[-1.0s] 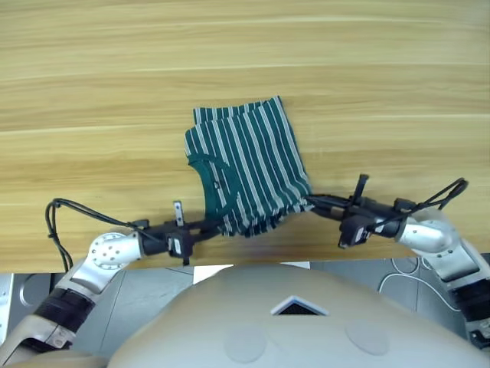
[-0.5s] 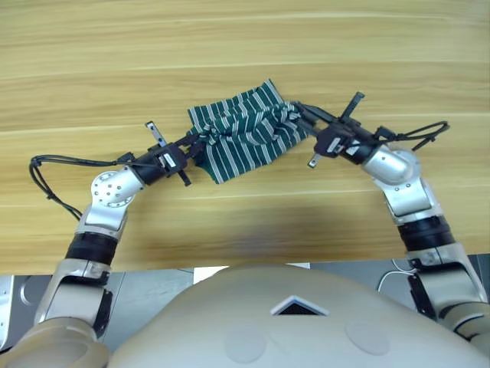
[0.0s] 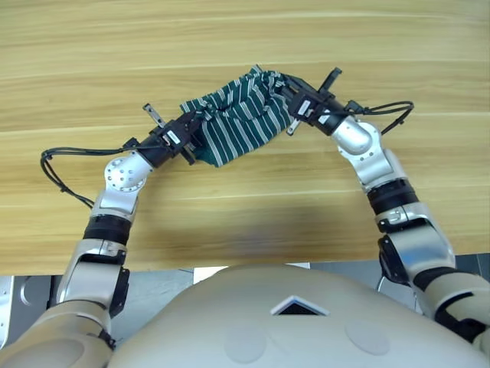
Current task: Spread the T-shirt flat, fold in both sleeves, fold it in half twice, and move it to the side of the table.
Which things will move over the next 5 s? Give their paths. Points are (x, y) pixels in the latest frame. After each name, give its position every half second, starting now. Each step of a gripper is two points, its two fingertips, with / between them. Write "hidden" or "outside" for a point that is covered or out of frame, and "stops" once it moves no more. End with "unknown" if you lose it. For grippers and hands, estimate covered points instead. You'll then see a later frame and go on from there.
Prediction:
green striped T-shirt: (238, 117) (234, 110) (232, 109) (231, 108) (230, 107) (227, 104) (223, 102) (219, 98) (224, 118) (242, 175) (240, 169)
left gripper: (201, 111)/(204, 116) (194, 108)/(205, 116) (209, 89)/(221, 107) (224, 71)/(236, 98) (238, 52)/(252, 90) (209, 43)/(227, 77) (171, 19)/(200, 47) (197, 50)/(219, 79) (231, 104)/(244, 135) (252, 171)/(260, 203) (226, 151)/(239, 181)
right gripper: (275, 81)/(279, 74) (259, 71)/(267, 57) (255, 78)/(267, 64) (251, 86)/(266, 70) (247, 94)/(266, 76) (246, 87)/(264, 64) (249, 57)/(273, 35) (255, 59)/(280, 38) (264, 71)/(287, 50) (276, 84)/(298, 61) (269, 109)/(286, 85)

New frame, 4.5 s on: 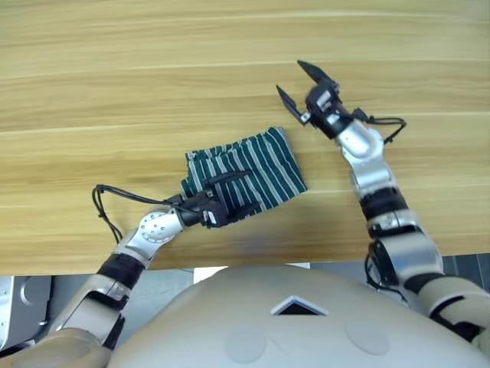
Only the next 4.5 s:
green striped T-shirt: (242, 175) (240, 169) (238, 164) (238, 147) (236, 141) (332, 127) (453, 111) (460, 120) (467, 129) (472, 135)
left gripper: (252, 171)/(260, 203) (226, 151)/(239, 181) (201, 131)/(218, 158) (191, 122)/(211, 149) (152, 85)/(187, 110) (95, 68)/(136, 79) (37, 57)/(81, 51) (89, 71)/(130, 68) (142, 85)/(178, 84) (173, 94)/(207, 94)
right gripper: (276, 84)/(298, 61) (269, 109)/(286, 85) (261, 133)/(275, 109) (278, 107)/(294, 96) (256, 133)/(271, 103) (344, 123)/(360, 99) (461, 100)/(481, 91) (390, 103)/(415, 94) (320, 106)/(349, 98) (277, 107)/(309, 100)

